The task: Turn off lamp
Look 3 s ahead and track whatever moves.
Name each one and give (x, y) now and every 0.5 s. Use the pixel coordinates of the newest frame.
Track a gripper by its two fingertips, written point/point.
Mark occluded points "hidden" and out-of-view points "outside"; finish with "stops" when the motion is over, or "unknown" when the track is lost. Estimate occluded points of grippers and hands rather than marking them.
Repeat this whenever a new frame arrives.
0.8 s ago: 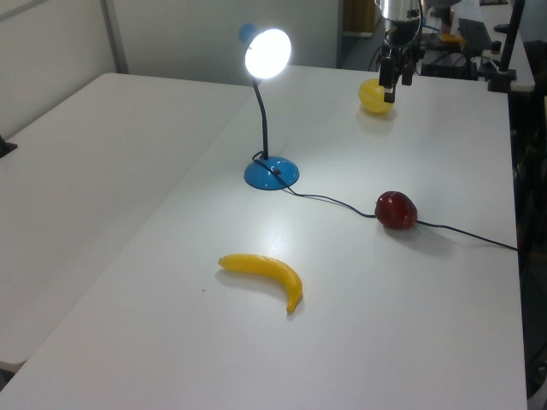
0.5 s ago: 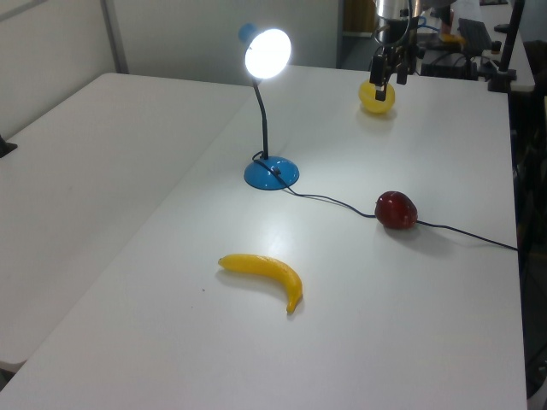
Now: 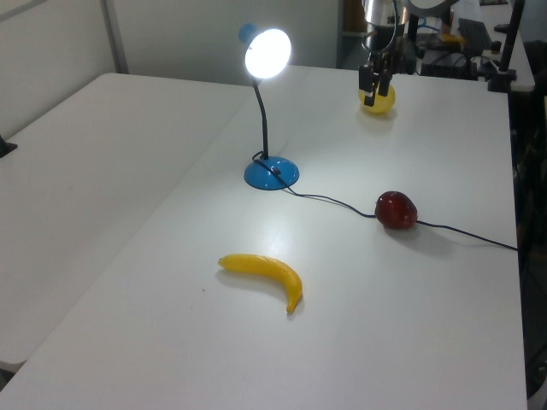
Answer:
black robot gripper: (368, 105)/(383, 95) (327, 133)/(333, 129) (297, 152)/(300, 151) (285, 165)/(288, 163) (283, 172)/(286, 171) (285, 178)/(288, 177) (307, 159)/(309, 157)

